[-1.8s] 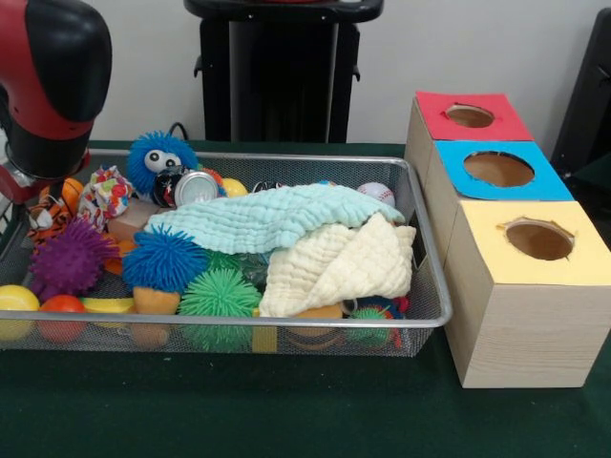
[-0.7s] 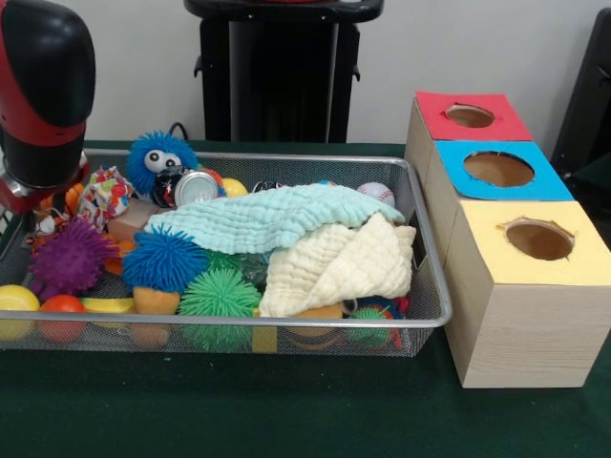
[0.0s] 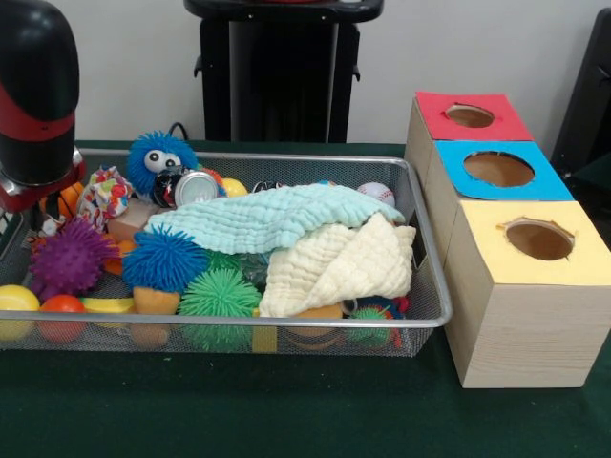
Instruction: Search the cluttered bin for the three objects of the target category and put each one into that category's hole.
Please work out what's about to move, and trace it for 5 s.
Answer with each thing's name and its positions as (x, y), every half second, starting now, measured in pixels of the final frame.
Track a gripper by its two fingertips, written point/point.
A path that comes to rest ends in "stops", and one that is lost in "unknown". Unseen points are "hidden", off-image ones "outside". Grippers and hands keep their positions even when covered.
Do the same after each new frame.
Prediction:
small plush tiger: (51, 234) (51, 235) (63, 232) (74, 209) (94, 191) (128, 164) (168, 142) (232, 122) (306, 100) (400, 75) (438, 81)
crumpled colourful paper: (105, 198) (105, 198) (107, 197) (122, 193) (121, 196) (108, 208) stops
gripper: (43, 228)/(42, 228) (45, 227)/(44, 228) (64, 220)/(63, 220) (78, 194)/(76, 195) (97, 170)/(96, 171) (126, 143)/(125, 143) (161, 118)/(160, 119) (226, 100)/(225, 100) (310, 71)/(309, 71) (402, 50)/(401, 51) (447, 54)/(446, 55)

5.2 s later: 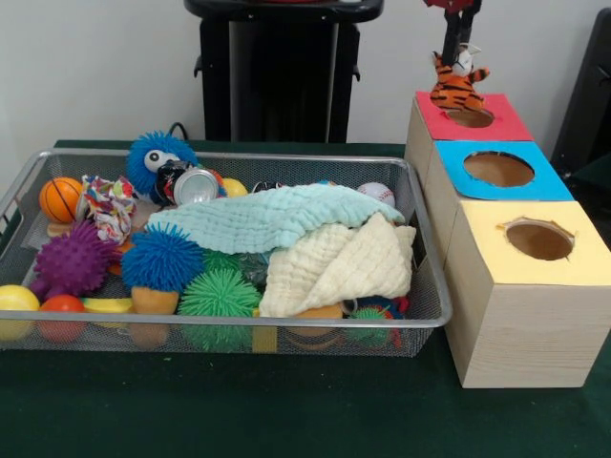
small plush tiger: (457, 84) (467, 94) (476, 102) (472, 106) (469, 107) (471, 107) (473, 108) (474, 108) (473, 111) (472, 118) hidden
gripper: (455, 62)/(454, 63) (474, 74)/(473, 75) (477, 81)/(476, 81) (468, 87)/(467, 87) (466, 89)/(465, 89) (469, 90)/(468, 91) (472, 92)/(471, 93) (479, 89)/(464, 102) (477, 88)/(458, 104) (463, 88)/(444, 103) (446, 87)/(427, 98)

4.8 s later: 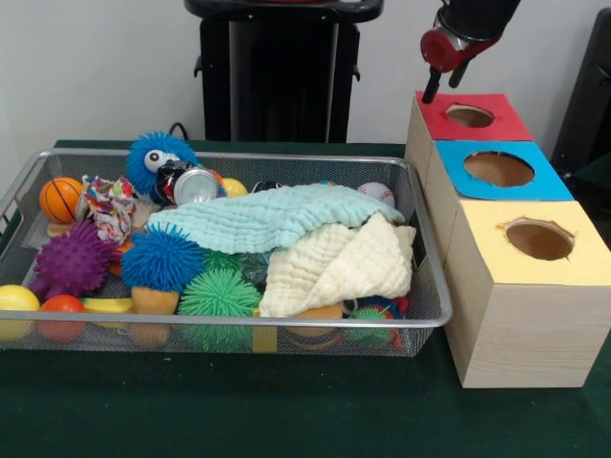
gripper: (448, 87)/(430, 99) (438, 87)/(418, 96) (392, 82)/(367, 87) (271, 81)/(235, 82) (178, 96)/(136, 95) (139, 121)/(94, 122) (125, 166)/(78, 169) (125, 207)/(79, 213) (141, 251)/(98, 258) (148, 273)/(108, 282) (152, 292)/(114, 302)

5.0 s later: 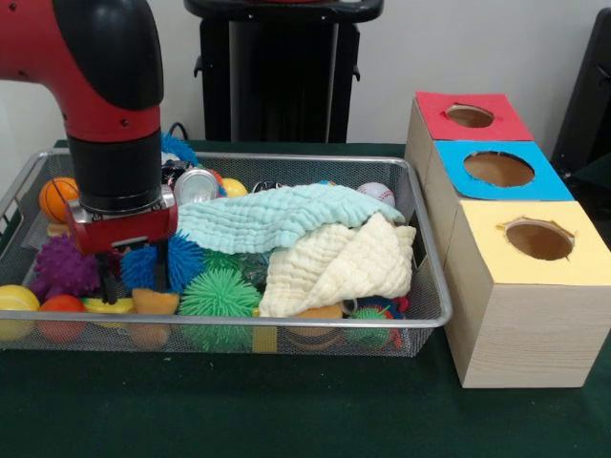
small brown plush bear: (154, 316) (154, 319) (154, 319) (154, 322) (156, 324) (159, 325) (159, 325) (160, 324) (171, 298) (192, 258) (217, 206)
blue spiky rubber ball: (162, 261) (163, 265) (163, 265) (163, 268) (167, 271) (167, 272) (166, 271) (166, 270) (172, 261) (189, 252) (214, 212)
gripper: (152, 293)/(115, 303) (156, 302)/(119, 312) (154, 302)/(118, 313) (159, 306)/(123, 317) (172, 314)/(137, 326) (163, 320)/(154, 323) (161, 322)/(158, 323) (166, 320)/(162, 321) (176, 300)/(173, 301) (200, 261)/(197, 262) (227, 207)/(223, 209)

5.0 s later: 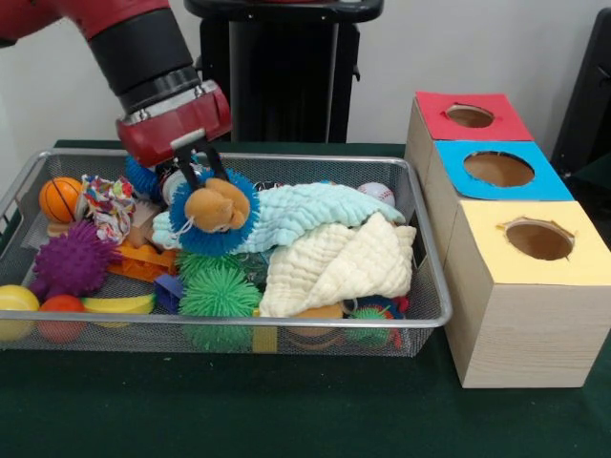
small brown plush bear: (217, 206) (258, 159) (294, 134) (357, 140) (388, 133) (373, 142) (349, 152) (294, 174) (254, 181) (280, 290) (279, 290)
blue spiky rubber ball: (214, 212) (252, 174) (276, 152) (329, 151) (353, 142) (337, 149) (314, 158) (264, 177) (224, 185) (216, 257) (121, 279)
gripper: (224, 211)/(220, 213) (266, 162)/(263, 163) (294, 140)/(291, 141) (366, 143)/(364, 145) (382, 129)/(381, 131) (363, 139)/(362, 141) (346, 149)/(344, 151) (281, 174)/(279, 176) (239, 181)/(227, 188) (240, 182)/(217, 194) (259, 185)/(236, 198)

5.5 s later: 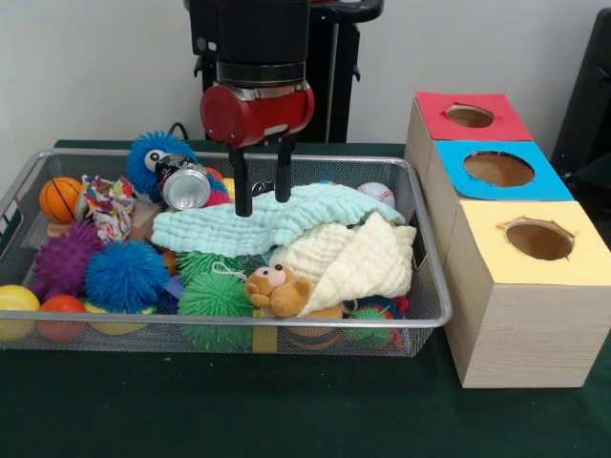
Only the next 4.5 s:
small brown plush bear: (279, 290) (279, 290) (279, 290) (279, 290) (283, 293) (284, 298) (284, 296) (287, 272) (322, 211) (368, 161)
gripper: (279, 203)/(252, 214) (285, 225)/(256, 236) (274, 256)/(246, 269) (284, 268)/(257, 282) (290, 278)/(263, 292) (283, 297)/(279, 299) (283, 298)/(280, 300) (283, 272)/(279, 273) (317, 210)/(314, 212) (372, 141)/(370, 142)

